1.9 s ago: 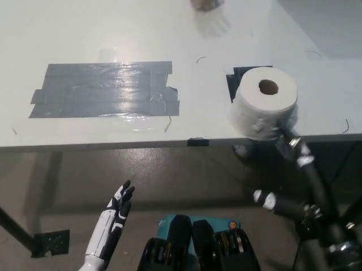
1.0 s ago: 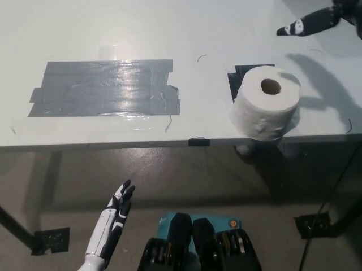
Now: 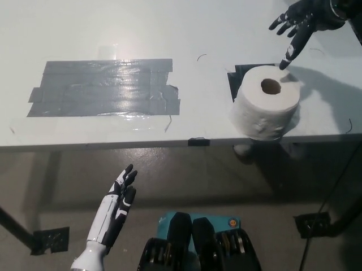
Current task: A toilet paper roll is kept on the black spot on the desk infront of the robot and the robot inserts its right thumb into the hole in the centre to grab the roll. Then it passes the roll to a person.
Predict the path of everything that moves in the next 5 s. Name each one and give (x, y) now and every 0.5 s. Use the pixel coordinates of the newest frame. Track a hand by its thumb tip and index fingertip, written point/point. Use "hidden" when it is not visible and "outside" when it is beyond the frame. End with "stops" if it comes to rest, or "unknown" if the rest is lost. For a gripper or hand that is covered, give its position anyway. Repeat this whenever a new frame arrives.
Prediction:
white toilet paper roll: (265, 103) (265, 103) (265, 103) (265, 103) (265, 103) (265, 103) (268, 104) (266, 97) (272, 86) (277, 76) (264, 76)
left robot hand: (134, 189)/(132, 165) (137, 188)/(132, 163) (138, 183)/(133, 159) (137, 182)/(134, 158) (137, 181)/(134, 156) (137, 180)/(134, 155) (135, 177)/(134, 153) (134, 174)/(134, 150) (134, 173)/(134, 150) stops
right robot hand: (281, 68)/(269, 29) (284, 76)/(272, 37) (277, 80)/(265, 40) (276, 84)/(266, 43) (271, 87)/(258, 47) (266, 92)/(252, 60) (269, 93)/(258, 69) (269, 86)/(264, 68) (281, 85)/(277, 66) (277, 82)/(270, 72) (264, 79)/(257, 72)

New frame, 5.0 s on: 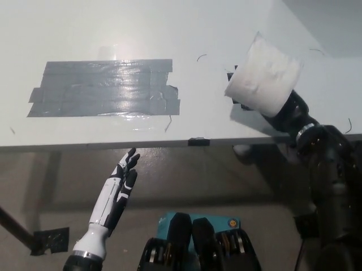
white toilet paper roll: (264, 76) (266, 44) (257, 0) (240, 0) (242, 0) (238, 17) (231, 37) (219, 36) hidden hidden hidden
left robot hand: (135, 171)/(135, 148) (138, 159)/(138, 137) (145, 143)/(144, 117) (147, 145)/(147, 119) (148, 145)/(148, 119) (150, 146)/(148, 119) (156, 148)/(148, 120) (157, 148)/(148, 120) (160, 149)/(150, 121) (158, 149)/(149, 122) (147, 150)/(147, 127)
right robot hand: (264, 79)/(257, 72) (266, 49)/(256, 48) (257, 0)/(243, 0) (244, 0)/(233, 7) (249, 2)/(243, 0) (253, 13)/(257, 0) (241, 38)/(253, 12) (224, 37)/(235, 1) outside (252, 0)/(294, 0) (238, 120)/(279, 62)
human hand: outside outside outside (176, 53)/(198, 100) (173, 64)/(196, 111) (175, 40)/(203, 89) (191, 26)/(210, 84) (179, 35)/(196, 74) outside outside outside

